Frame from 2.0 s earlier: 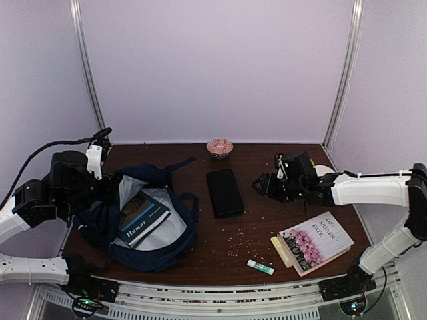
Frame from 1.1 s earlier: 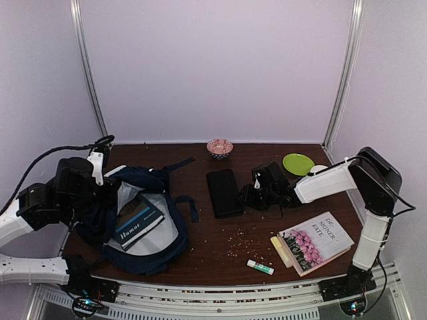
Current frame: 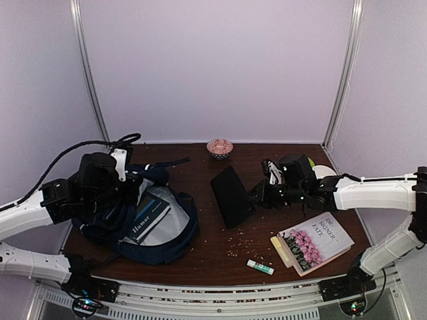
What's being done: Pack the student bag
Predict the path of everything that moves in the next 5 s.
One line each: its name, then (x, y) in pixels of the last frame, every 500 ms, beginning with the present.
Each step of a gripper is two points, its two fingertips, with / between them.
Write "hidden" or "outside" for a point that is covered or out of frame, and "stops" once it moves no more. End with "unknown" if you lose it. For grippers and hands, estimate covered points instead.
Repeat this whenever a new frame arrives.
navy blue backpack: (135, 215) (135, 210) (138, 211) (139, 211) (140, 211) (140, 212) (142, 209) (143, 208) (144, 206) (145, 204) (145, 207)
teal Humor book: (142, 217) (146, 212) (146, 214) (145, 214) (146, 214) (149, 214) (153, 206) (155, 208) (155, 207) (154, 206) (154, 211)
black pencil case: (232, 197) (202, 197) (173, 208) (148, 212) (141, 214) (141, 216) (142, 212) (143, 207) (141, 203) hidden hidden
left gripper: (142, 177)/(142, 181) (151, 172)/(151, 176) (151, 173)/(151, 176) (151, 173)/(151, 177) (155, 175)/(155, 178) (154, 173)/(154, 177) (161, 169)/(161, 172) (165, 169)/(165, 172) (165, 167)/(165, 170) (154, 160)/(154, 164) (147, 165)/(147, 168)
right gripper: (246, 194)/(248, 198) (219, 192)/(221, 195) (186, 201)/(188, 204) (160, 205)/(162, 208) (149, 203)/(152, 209) (161, 185)/(164, 190) (159, 220)/(162, 224) (154, 214)/(157, 219) (150, 211)/(152, 216) (163, 182)/(168, 194) (240, 169)/(245, 181)

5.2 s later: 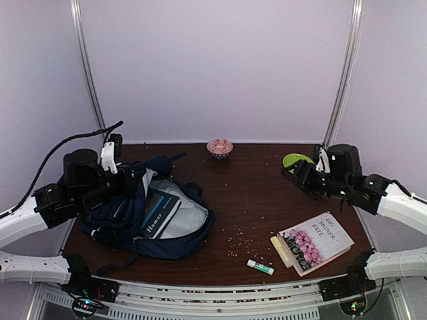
Designer Fate book with pink flowers: (315, 243) (315, 243) (315, 243) (314, 242) (310, 239) (303, 233) (298, 227) (296, 226) (290, 220) (267, 207) (210, 204)
left gripper: (145, 169)/(145, 173) (154, 174)/(154, 177) (161, 180)/(161, 183) (169, 185)/(169, 188) (173, 187)/(173, 191) (174, 188)/(174, 191) (174, 189)/(174, 192) (175, 188)/(175, 192) (170, 184)/(170, 187) (157, 173)/(157, 176) (141, 172)/(141, 175)
right gripper: (284, 169)/(289, 179) (326, 206)/(334, 222) (334, 221)/(344, 243) (325, 229)/(338, 248) (318, 229)/(331, 245) (313, 222)/(324, 236) (309, 222)/(319, 233) (311, 225)/(316, 233) (308, 220)/(312, 225) (288, 199)/(292, 204) (232, 190)/(235, 194)

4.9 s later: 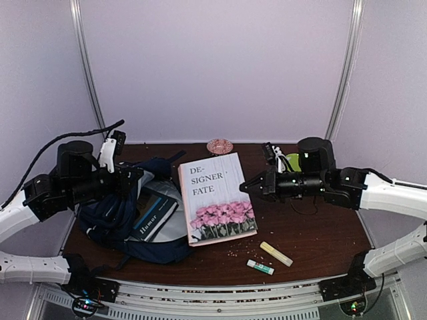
teal Humor book: (150, 215) (143, 219) (142, 223) (141, 225) (141, 226) (141, 227) (141, 227) (146, 224) (153, 218) (159, 211) (159, 211)
Designer Fate book with pink flowers: (218, 199) (180, 222) (179, 231) (172, 233) (165, 234) (165, 228) (161, 224) (161, 218) (168, 210) (169, 203) (168, 203)
left gripper: (143, 171)/(143, 175) (132, 173)/(132, 177) (132, 181)/(132, 184) (137, 187)/(137, 190) (143, 193)/(143, 196) (141, 192)/(141, 196) (147, 195)/(147, 198) (154, 189)/(154, 192) (160, 175)/(160, 178) (170, 169)/(170, 172) (172, 170)/(172, 173)
right gripper: (240, 187)/(243, 191) (198, 203)/(202, 207) (193, 211)/(196, 214) (184, 211)/(187, 214) (174, 211)/(178, 214) (177, 205)/(181, 209) (171, 199)/(175, 203) (172, 197)/(179, 203) (184, 197)/(196, 209) (187, 207)/(197, 213) (184, 207)/(192, 214)

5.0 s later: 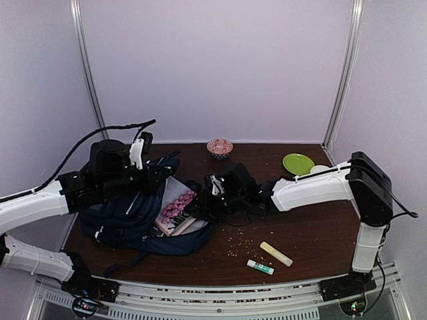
navy blue backpack: (145, 208) (146, 209) (147, 210) (147, 210) (147, 211) (147, 211) (147, 211) (147, 211) (147, 212) (150, 212) (156, 213)
teal Humor book: (159, 211) (160, 213) (161, 215) (161, 215) (161, 215) (161, 215) (161, 215) (160, 217) (159, 218) (162, 219) (168, 221)
Designer Fate book with pink flowers: (168, 203) (160, 193) (157, 192) (161, 197) (163, 200) (163, 201) (162, 201) (164, 198) (161, 195) (151, 195) (153, 197)
left gripper: (171, 169)/(171, 173) (172, 175)/(172, 178) (172, 177)/(172, 180) (173, 176)/(173, 180) (173, 176)/(173, 179) (172, 175)/(172, 179) (173, 175)/(173, 179) (171, 179)/(171, 183) (171, 184)/(171, 187) (178, 186)/(178, 190) (188, 185)/(188, 188)
right gripper: (184, 208)/(193, 215) (175, 194)/(183, 200) (172, 192)/(181, 199) (176, 195)/(188, 207) (175, 195)/(189, 212) (178, 201)/(192, 218) (174, 203)/(186, 218) (179, 198)/(189, 209) (180, 192)/(189, 201) (173, 188)/(179, 197) (169, 191)/(175, 199)

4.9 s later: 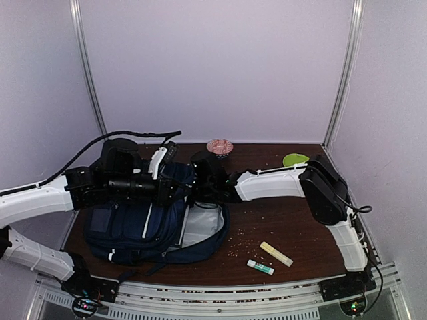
teal Humor book: (167, 221) (169, 221) (168, 220) (166, 220) (166, 219) (167, 217) (167, 218) (167, 223) (168, 224) (171, 220) (177, 217)
Designer Fate book with pink flowers: (153, 197) hidden hidden (140, 197) hidden hidden hidden hidden hidden hidden hidden
left gripper: (191, 187)/(191, 191) (179, 178)/(179, 181) (170, 175)/(170, 178) (162, 173)/(162, 176) (166, 173)/(166, 176) (171, 173)/(171, 176) (175, 178)/(175, 181) (178, 189)/(178, 192) (177, 191)/(177, 194) (178, 180)/(178, 183) (182, 178)/(182, 181)
right gripper: (170, 189)/(175, 197) (167, 195)/(175, 204) (165, 194)/(174, 203) (163, 192)/(172, 201) (188, 186)/(195, 193) (215, 180)/(218, 185) (226, 184)/(230, 191) (209, 201)/(217, 214) (209, 206)/(217, 219) (219, 209)/(223, 213) (228, 206)/(231, 210)

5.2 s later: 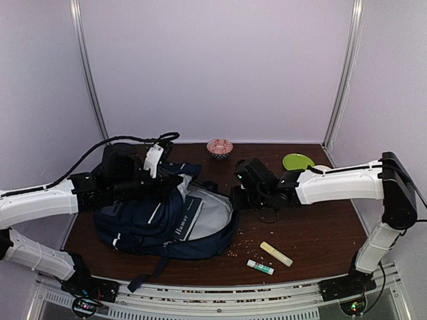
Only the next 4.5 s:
yellow highlighter: (276, 254) (276, 254) (277, 254) (278, 253) (270, 244) (264, 239) (265, 241) (264, 241) (263, 225) (229, 210)
left gripper: (183, 177)/(183, 181) (176, 185)/(176, 189) (176, 188)/(176, 191) (177, 189)/(177, 192) (177, 189)/(177, 193) (177, 189)/(177, 193) (176, 189)/(176, 193) (176, 189)/(176, 193) (175, 188)/(175, 191) (180, 188)/(180, 191)
right gripper: (231, 205)/(234, 209) (254, 221)/(261, 231) (270, 244)/(276, 253) (272, 251)/(278, 258) (265, 246)/(271, 250) (260, 243)/(267, 245) (260, 247)/(269, 248) (260, 248)/(268, 248) (258, 227)/(264, 232) (224, 211)/(229, 215)

